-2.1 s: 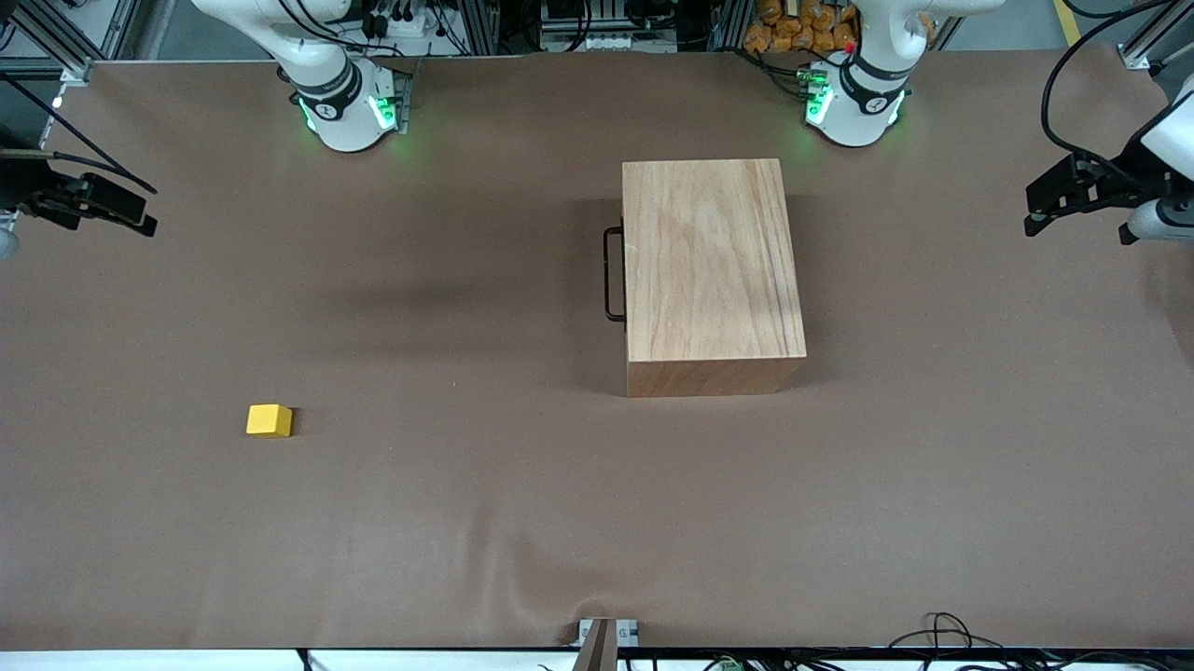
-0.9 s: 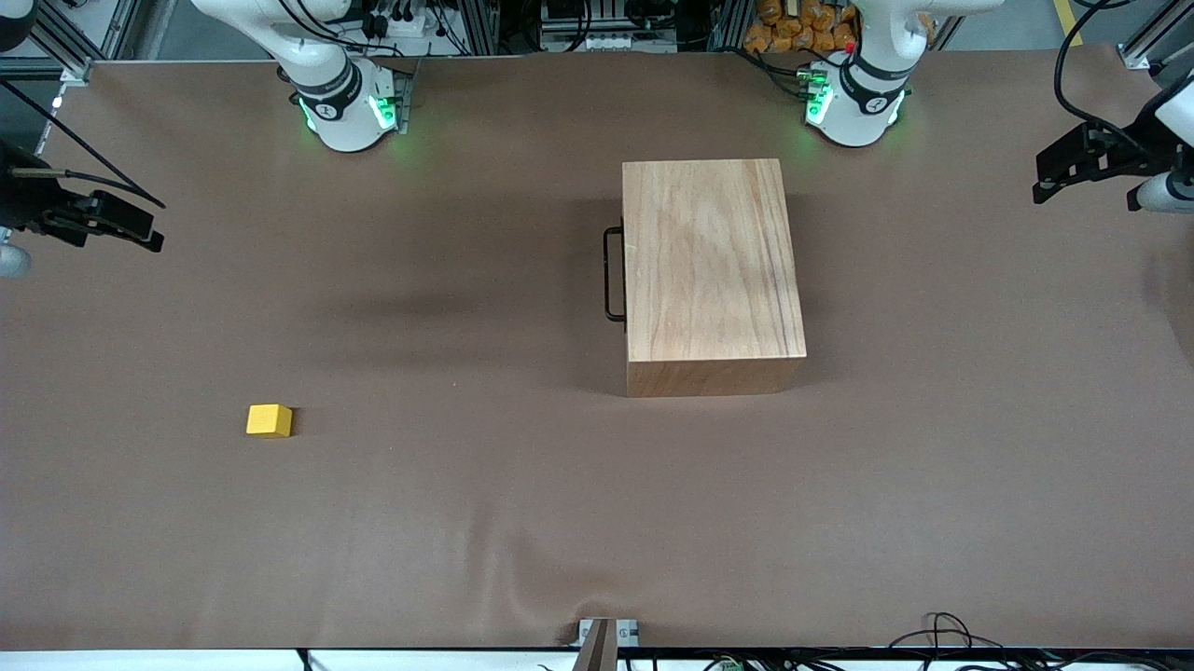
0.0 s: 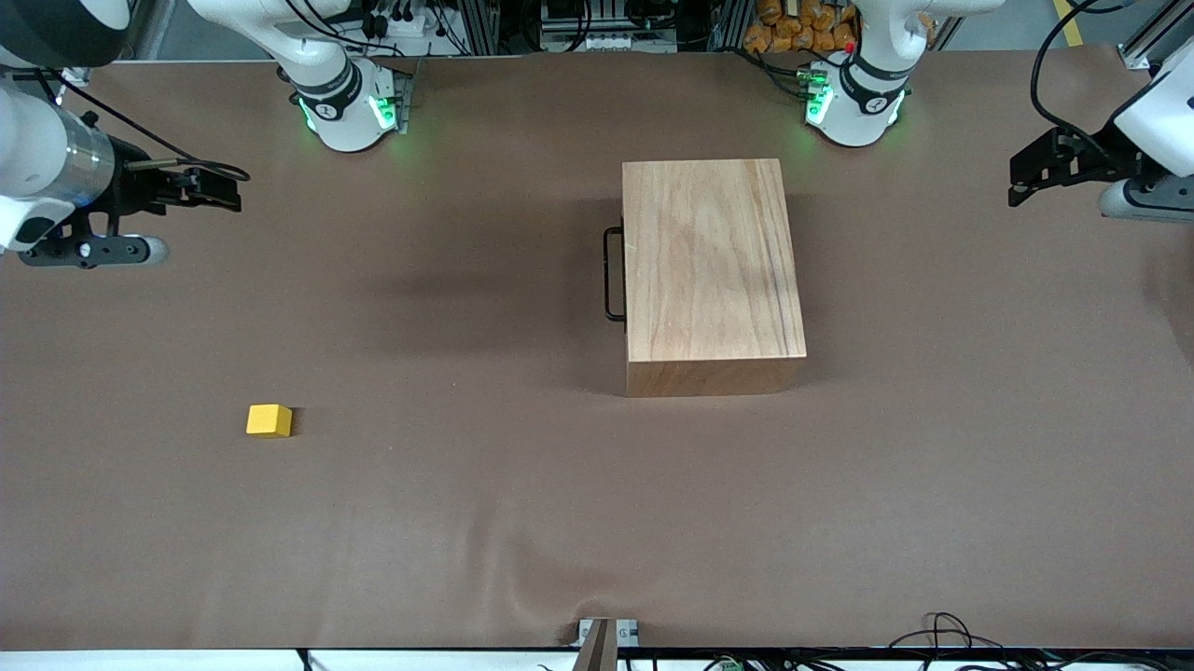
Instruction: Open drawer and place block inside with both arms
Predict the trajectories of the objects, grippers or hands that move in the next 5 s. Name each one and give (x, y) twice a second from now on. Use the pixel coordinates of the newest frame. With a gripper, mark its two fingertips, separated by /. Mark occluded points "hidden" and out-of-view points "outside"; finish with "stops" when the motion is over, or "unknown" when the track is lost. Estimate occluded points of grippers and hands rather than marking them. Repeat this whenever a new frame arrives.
robot's left gripper: (1014, 200)/(1100, 208) (964, 217)/(1047, 226) (826, 247)/(901, 255) (706, 285)/(775, 290) (624, 302)/(684, 306) (573, 295)/(629, 299) (539, 284)/(590, 289) (540, 270)/(589, 272) (557, 265)/(606, 261) (560, 268)/(608, 261) (564, 272)/(611, 265)
robot's right gripper: (167, 207)/(236, 203) (149, 256)/(212, 259) (105, 296)/(163, 306) (111, 312)/(170, 322) (115, 333)/(177, 341) (153, 340)/(215, 346) (149, 352)/(211, 358) (113, 376)/(176, 384) (122, 387)/(185, 395) (138, 407)/(199, 415) (139, 410)/(199, 419)

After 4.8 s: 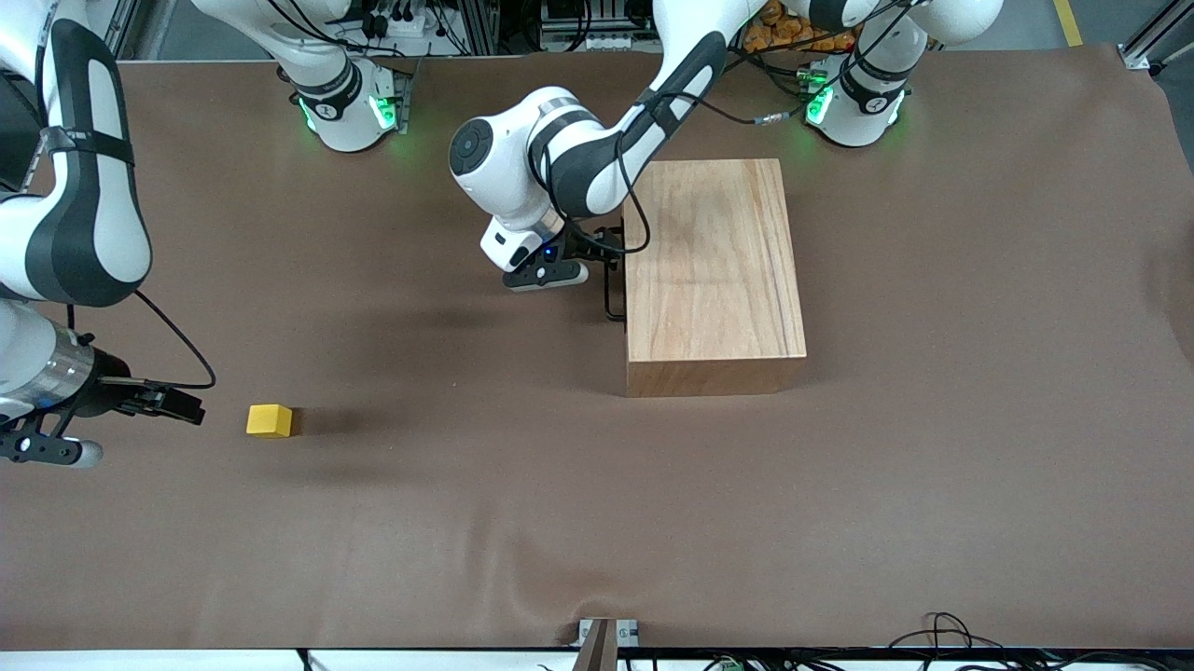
wooden drawer with black handle: (698, 274) (696, 274) (687, 274) (665, 274) (649, 274) (636, 274) stops
robot's left gripper: (563, 271)/(611, 264) (561, 273)/(608, 267) (551, 270)/(598, 265) (522, 262)/(571, 260) (507, 250)/(556, 251) (482, 239)/(532, 242) (457, 227)/(513, 231) (556, 227)/(629, 221) (865, 297)/(946, 281) (1050, 285)/(1135, 273) (1093, 265)/(1175, 250)
robot's right gripper: (138, 409)/(198, 417) (139, 410)/(199, 419) (139, 410)/(199, 421) (148, 413)/(206, 424) (194, 428)/(250, 430) (197, 419)/(252, 417) (193, 412)/(246, 409) (229, 429)/(279, 425) (245, 428)/(294, 426) (248, 426)/(296, 423) (241, 431)/(271, 430)

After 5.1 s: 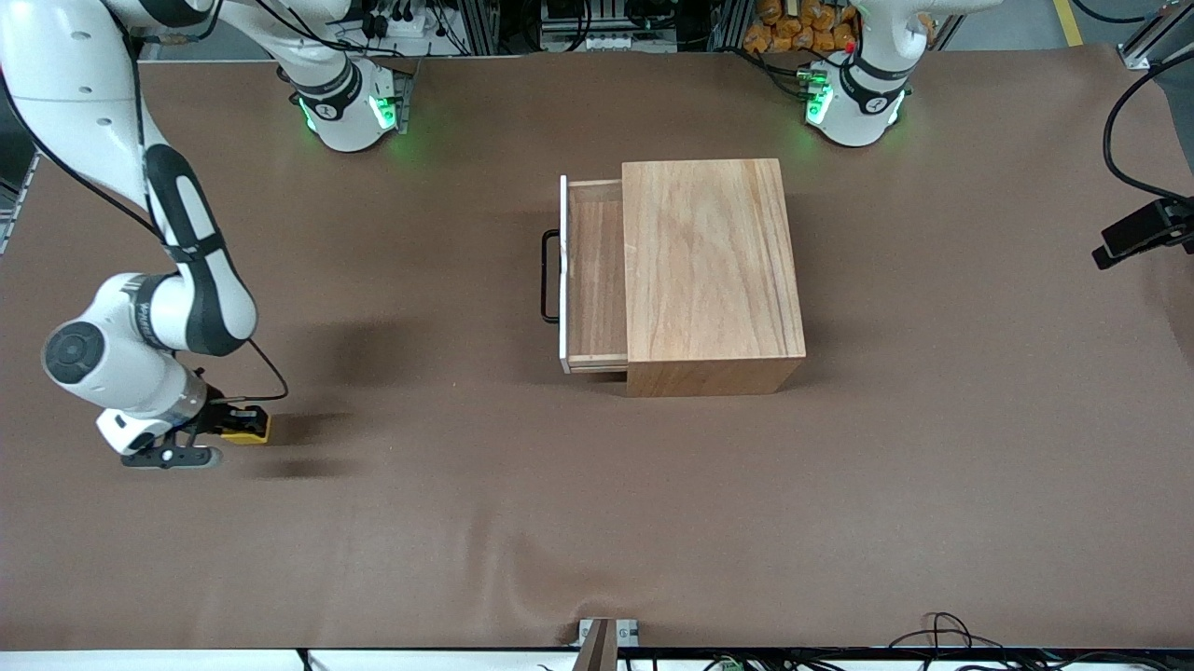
yellow block: (246, 427) (211, 421) (228, 404) (279, 378) (341, 354) (424, 335) (512, 306) (561, 292) (584, 284) (595, 285) (596, 286)
robot's left gripper: (1101, 263)/(1183, 247) (1108, 246)/(1191, 231) (1058, 243)/(1142, 235) (1062, 235)/(1147, 227) (1061, 231)/(1147, 224) (1054, 216)/(1140, 213) (1048, 216)/(1134, 213) (1039, 215)/(1124, 213) (1029, 214)/(1115, 213) (1020, 214)/(1105, 215) (1013, 214)/(1098, 215)
robot's right gripper: (230, 432)/(260, 431) (182, 432)/(214, 433) (184, 403)/(218, 403) (241, 376)/(275, 380) (321, 356)/(350, 371) (398, 334)/(415, 361) (505, 289)/(515, 321) (551, 281)/(556, 312) (575, 269)/(580, 299) (588, 269)/(592, 299) (596, 270)/(600, 300)

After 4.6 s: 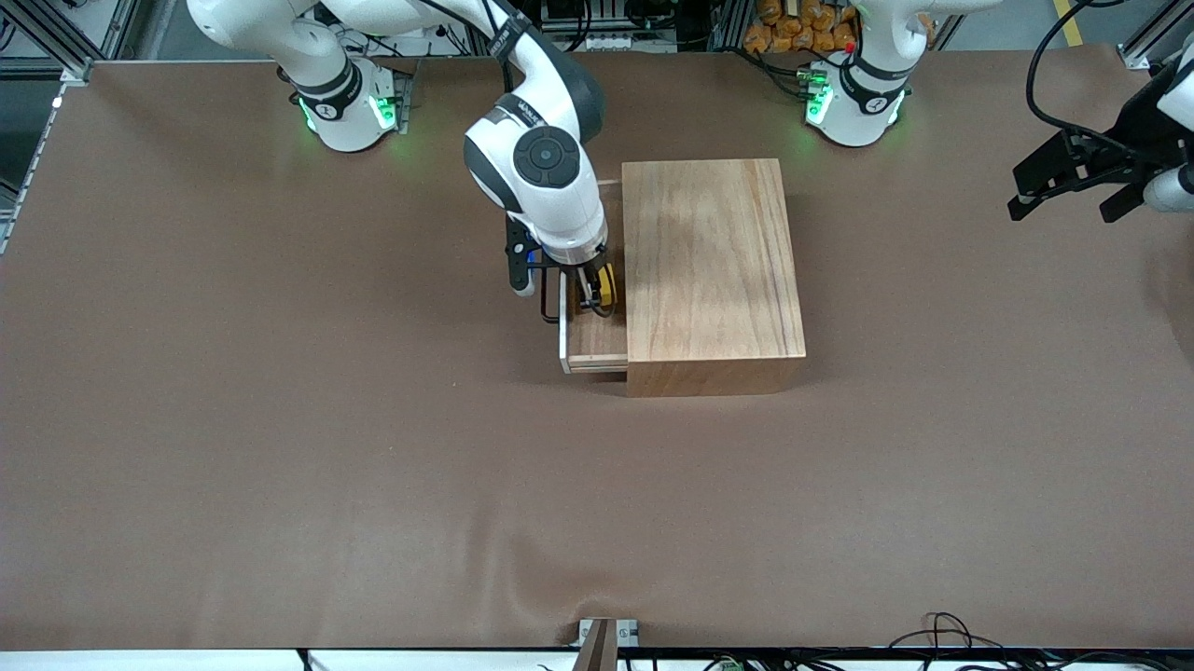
robot's right gripper: (591, 272)/(595, 301) (596, 267)/(601, 302) (595, 260)/(601, 310) (537, 260)/(549, 316) (410, 311)/(448, 358) (325, 343)/(380, 366) (200, 324)/(262, 327) (119, 288)/(179, 288) (73, 245)/(139, 243) (69, 223)/(139, 221) (87, 226)/(157, 222)

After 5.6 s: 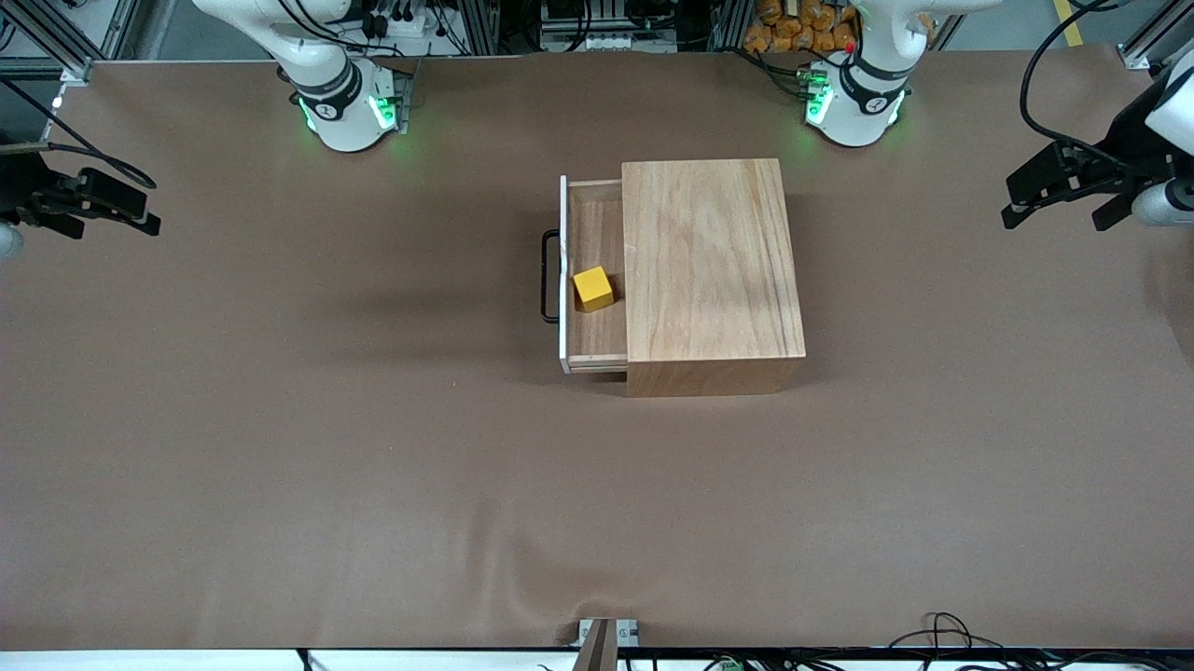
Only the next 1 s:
robot's left gripper: (1009, 222)/(1093, 223) (1010, 222)/(1094, 223) (1031, 224)/(1119, 225)

